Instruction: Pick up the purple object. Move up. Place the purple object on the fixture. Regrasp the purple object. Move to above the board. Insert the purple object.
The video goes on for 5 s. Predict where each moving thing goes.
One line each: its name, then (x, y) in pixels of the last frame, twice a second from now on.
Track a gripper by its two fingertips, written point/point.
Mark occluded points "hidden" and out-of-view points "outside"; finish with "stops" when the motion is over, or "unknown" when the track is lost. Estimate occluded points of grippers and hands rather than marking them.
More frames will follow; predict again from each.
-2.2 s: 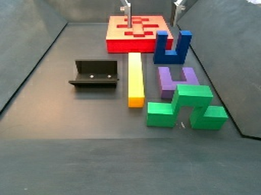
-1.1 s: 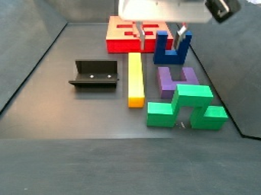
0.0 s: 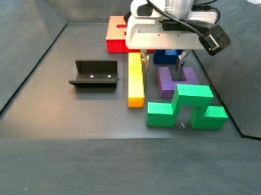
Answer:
purple U-shaped block: (178, 83) (178, 83) (178, 83) (178, 83) (177, 84) (178, 84) (181, 78) (186, 69) (170, 58) (152, 46) (142, 47)
gripper: (146, 69)/(175, 69) (147, 73)/(174, 74) (147, 73)/(174, 74) (154, 73)/(167, 74) (154, 74)/(167, 75) (155, 74)/(168, 75) (157, 74)/(170, 74) (160, 59)/(173, 59) (143, 40)/(157, 41) (129, 30)/(144, 32) (120, 33)/(134, 35)

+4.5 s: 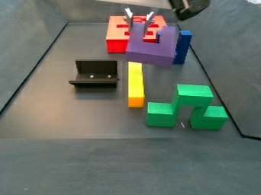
purple U-shaped block: (152, 46) (142, 47) (132, 48) (123, 50) (114, 51) (109, 52) (104, 52) (100, 54) (97, 58) (94, 62) (93, 64)
gripper: (129, 30)/(144, 32) (120, 33)/(134, 35) (111, 33)/(126, 34) (102, 32)/(116, 34) (95, 34)/(109, 36) (89, 37)/(103, 38) (86, 38)/(99, 39) (79, 38)/(93, 39) (78, 45)/(91, 47) (75, 46)/(88, 48) (74, 49)/(87, 50)

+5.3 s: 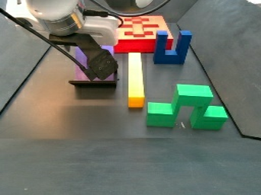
gripper: (69, 48)/(93, 51) (62, 46)/(91, 49) (58, 34)/(88, 38) (58, 33)/(88, 37) (57, 35)/(87, 38) (60, 39)/(91, 41) (60, 44)/(92, 45) (64, 51)/(94, 50) (65, 56)/(94, 55) (64, 58)/(93, 56) (62, 54)/(92, 52)

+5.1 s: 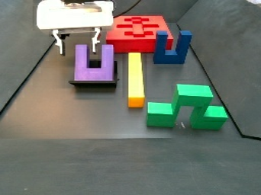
purple U-shaped block: (94, 64) (94, 64) (94, 62) (94, 60) (95, 59) (87, 22) hidden hidden hidden hidden hidden
gripper: (63, 54)/(93, 53) (70, 56)/(88, 54) (74, 55)/(87, 54) (74, 53)/(87, 52) (75, 53)/(88, 52) (63, 9)/(79, 8) outside outside outside outside outside

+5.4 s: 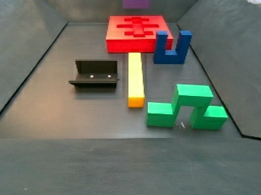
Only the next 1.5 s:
purple U-shaped block: (136, 0) (136, 5) (137, 9) (137, 11)
gripper: outside outside outside (123, 4)/(132, 4)

